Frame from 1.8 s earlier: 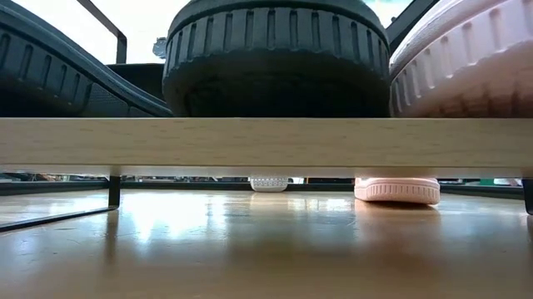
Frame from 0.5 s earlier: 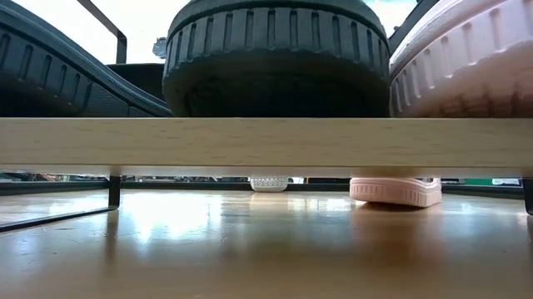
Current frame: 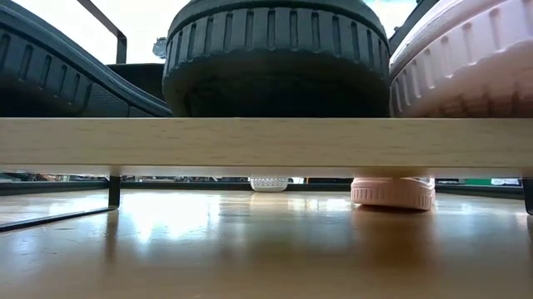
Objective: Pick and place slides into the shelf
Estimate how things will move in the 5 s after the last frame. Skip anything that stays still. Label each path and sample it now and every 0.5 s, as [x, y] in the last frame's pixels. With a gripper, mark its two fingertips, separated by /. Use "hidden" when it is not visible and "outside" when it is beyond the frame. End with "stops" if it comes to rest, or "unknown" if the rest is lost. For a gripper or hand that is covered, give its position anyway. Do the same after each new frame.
pink slide sandal: [393, 182] [392, 182] [387, 175] [365, 148] hidden [362, 54] hidden hidden hidden [446, 21] [442, 37]
right gripper: [391, 158]/[391, 166] [391, 158]/[391, 166] [386, 148]/[386, 157] [369, 119]/[369, 127] [363, 82]/[363, 91] [366, 32]/[366, 40] outside outside outside [441, 4]/[450, 12] [438, 16]/[445, 26]

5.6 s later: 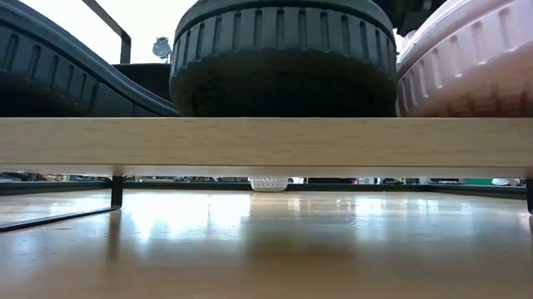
pink slide sandal: [437, 62] [437, 67] [437, 71] [439, 72] [446, 81] [446, 84] [442, 89] stops
right gripper: [433, 35]/[437, 46] [433, 38]/[437, 49] [433, 40]/[437, 51] [435, 41]/[439, 53] [441, 51]/[446, 63] [441, 57]/[446, 69] [439, 65]/[444, 76] [439, 68]/[443, 79] [439, 68]/[443, 80] [439, 68]/[445, 80] [434, 68]/[449, 81]

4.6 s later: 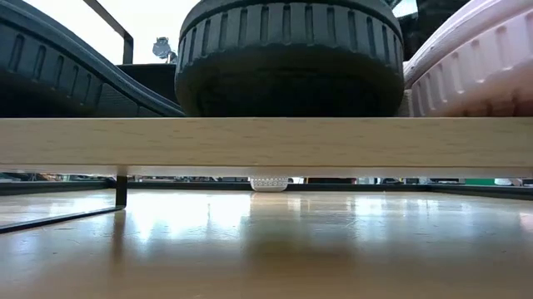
pink slide sandal: [441, 91] [440, 91] [423, 93] [407, 95] hidden hidden hidden hidden hidden hidden hidden
pink slide sandal: [490, 66] [488, 65] [473, 66] [457, 68] stops
wooden shelf with black frame: [286, 142] [285, 142] [272, 143] [259, 144] stops
right gripper: [439, 68]/[446, 80] [433, 68]/[450, 81] [410, 69]/[436, 78] [388, 70]/[423, 75] [370, 65]/[419, 66] [354, 58]/[416, 54] outside outside outside outside outside

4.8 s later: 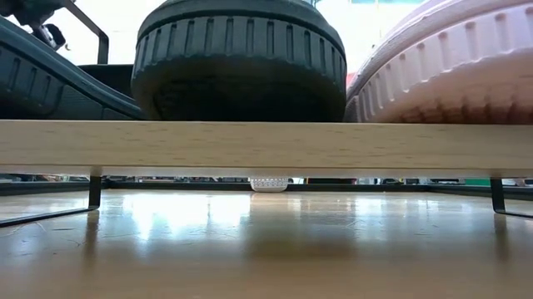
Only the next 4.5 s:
left gripper: [8, 17]/[54, 7] [26, 36]/[78, 18] [51, 49]/[96, 33] [72, 66]/[115, 51] [79, 83]/[121, 74] [79, 89]/[121, 81] stops

